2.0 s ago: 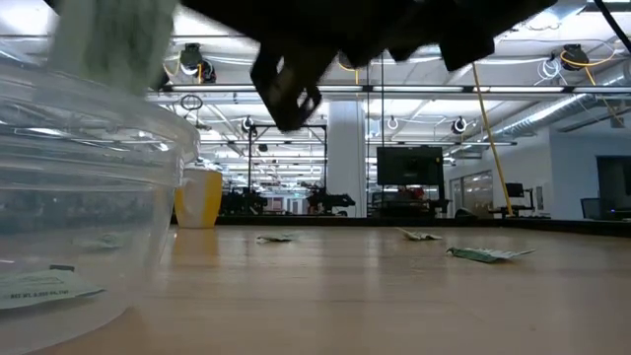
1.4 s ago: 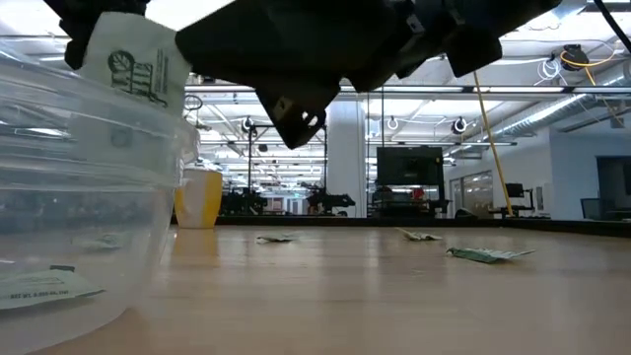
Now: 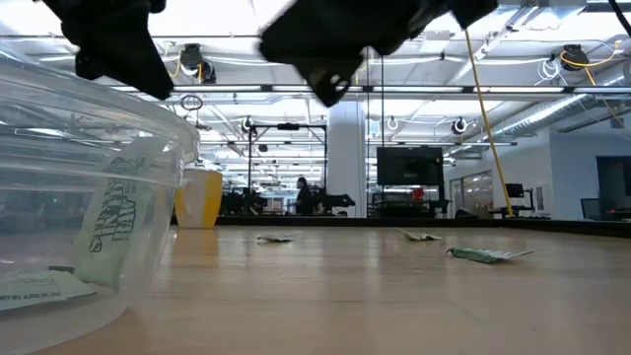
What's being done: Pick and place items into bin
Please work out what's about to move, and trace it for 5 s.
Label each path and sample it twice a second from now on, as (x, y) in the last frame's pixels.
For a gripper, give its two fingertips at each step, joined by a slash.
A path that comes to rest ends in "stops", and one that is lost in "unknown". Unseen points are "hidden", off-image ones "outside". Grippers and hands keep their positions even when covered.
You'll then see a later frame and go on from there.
robot's left gripper: (169, 97)/(173, 90) (143, 172)/(143, 171) (141, 210)/(140, 212) (147, 226)/(145, 229) (137, 242)/(134, 245) (131, 247)/(130, 248) (151, 216)/(151, 216) outside outside outside outside
robot's right gripper: (249, 52)/(248, 58) (357, 145)/(355, 149) (376, 168)/(375, 175) (374, 153)/(371, 163) stops

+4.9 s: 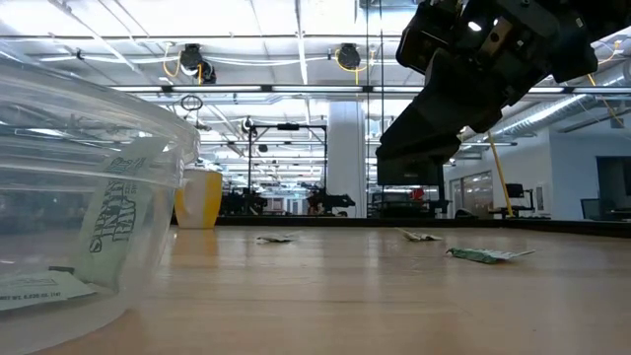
green sweetener packet: (419, 236) (419, 236) (419, 236) (419, 236) (419, 236) (419, 236) (419, 236) (419, 236) (410, 231) (374, 60) hidden
robot's left gripper: outside outside outside (140, 43)/(140, 40) (163, 75)/(166, 68) (167, 88)/(172, 83) (167, 91)/(171, 85) (167, 91)/(171, 85) (167, 91)/(171, 85) (168, 90)/(171, 85) (177, 94)/(182, 90)
robot's right gripper: (371, 149)/(369, 160) (370, 150)/(368, 160) (366, 181)/(366, 186) (380, 203)/(383, 201) (393, 219)/(397, 216) (386, 216)/(388, 215) (395, 227)/(397, 225) (392, 243)/(395, 240) (392, 242)/(392, 242) (351, 52)/(351, 52) outside

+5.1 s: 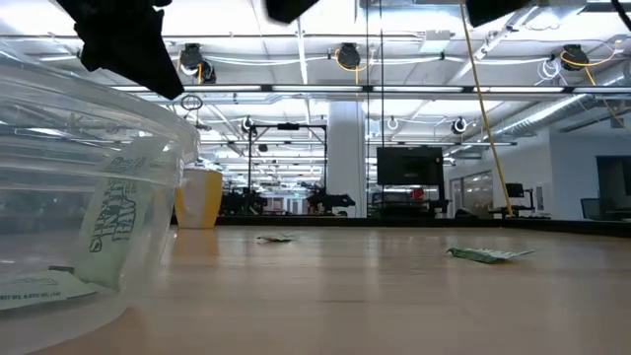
green sweetener packet: hidden (99, 3) (76, 95) (53, 187) (35, 260) stops
green sweetener packet: (277, 238) (277, 238) (277, 238) (277, 238) (277, 238) (277, 238) (277, 238) (275, 234) (282, 234) (284, 234) (244, 183)
robot's left gripper: (179, 96)/(184, 92) (179, 97)/(184, 93) (179, 97)/(184, 93) (177, 99)/(182, 95) (221, 102)/(227, 96) (279, 179)/(286, 177) (294, 218)/(303, 217) (286, 230)/(293, 230) (289, 236)/(290, 235) (295, 232)/(307, 231) (294, 253)/(296, 254)
robot's right gripper: outside outside outside (235, 42)/(226, 69) (425, 163)/(414, 170) (445, 141)/(436, 148) (418, 142)/(412, 144) (409, 151)/(406, 154) (412, 155)/(408, 158) (423, 171)/(420, 175) (422, 167)/(420, 171)

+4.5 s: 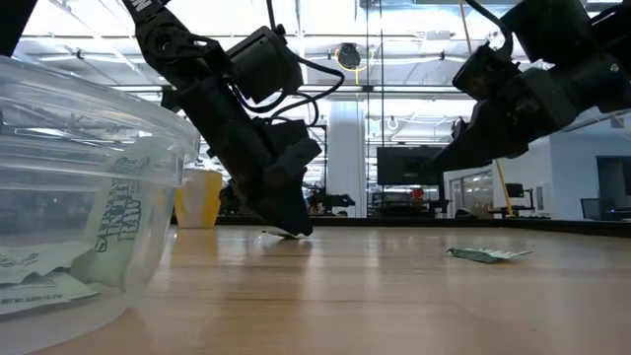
green sweetener packet: (284, 234) (244, 183) (204, 132) (173, 91) hidden hidden hidden hidden hidden hidden hidden
robot's left gripper: (295, 232)/(307, 231) (294, 253)/(296, 254) (297, 193)/(297, 193) (180, 98)/(180, 97) outside outside outside outside (65, 36)/(65, 17) (127, 51)/(129, 40) (130, 47)/(132, 35)
robot's right gripper: (423, 171)/(420, 175) (422, 167)/(420, 171) (423, 168)/(421, 173) (435, 170)/(430, 177) (444, 177)/(439, 184) (446, 168)/(440, 176) (441, 154)/(435, 164) (442, 141)/(435, 151) (478, 156)/(462, 165) (454, 215)/(425, 219) (473, 260)/(430, 259)

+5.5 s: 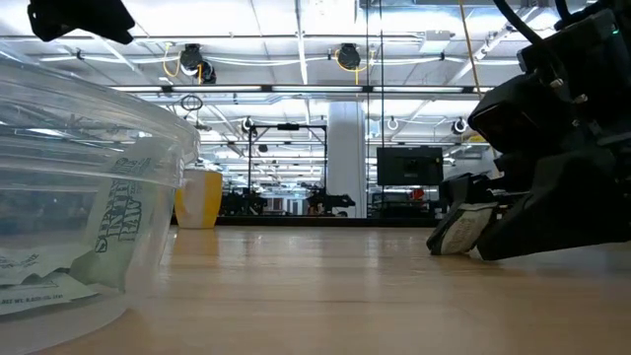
green sweetener packet: (469, 229) (465, 228) (430, 237) (424, 247) (424, 247) (424, 247) (419, 243) (413, 234) (354, 189) (215, 91) (88, 22)
robot's right gripper: (462, 283)/(423, 273) (436, 264)/(418, 261) (357, 129)/(356, 130) (364, 227)/(357, 226) (426, 213)/(409, 214) (400, 230)/(381, 228) (390, 275)/(377, 267) (385, 273)/(377, 268) (339, 188)/(324, 196) (182, 28)/(165, 41) outside

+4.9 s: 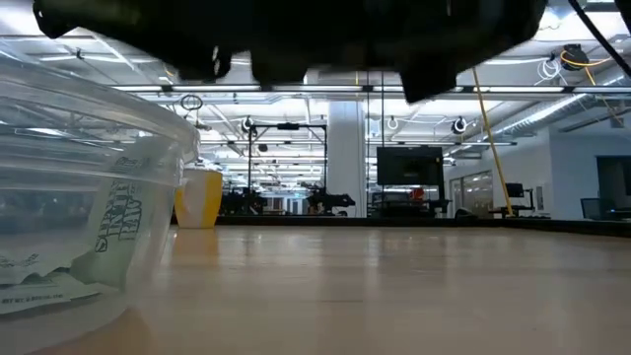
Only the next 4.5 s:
green sweetener packet: (122, 213) (127, 213) (135, 214) stops
green sweetener packet: (104, 12) (46, 133) (30, 274) stops
robot's left gripper: (136, 40)/(136, 28) (136, 40)/(135, 28) (135, 41)/(135, 29) (135, 42)/(134, 31) (123, 27)/(122, 16) (150, 10)/outside (142, 24)/(133, 9) (130, 26)/(119, 12) (148, 46)/(141, 35) (159, 91)/(153, 82)
robot's right gripper: outside (15, 100)/(24, 116) outside/(4, 16) outside outside/(498, 26) (547, 58)/(512, 86) (531, 79)/(505, 102) (531, 82)/(505, 103) (520, 83)/(499, 101) (517, 89)/(497, 104)

